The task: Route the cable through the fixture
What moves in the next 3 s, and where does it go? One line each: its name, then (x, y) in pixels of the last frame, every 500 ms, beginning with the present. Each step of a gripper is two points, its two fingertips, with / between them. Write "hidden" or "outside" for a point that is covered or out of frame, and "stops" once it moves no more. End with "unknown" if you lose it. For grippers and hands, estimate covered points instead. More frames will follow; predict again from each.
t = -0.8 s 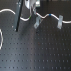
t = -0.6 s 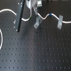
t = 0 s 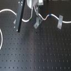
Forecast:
robot gripper: (37, 15)/(38, 15) (38, 16)/(39, 15) (38, 16)/(39, 15) (37, 15)/(39, 15) (35, 15)/(37, 15) stops

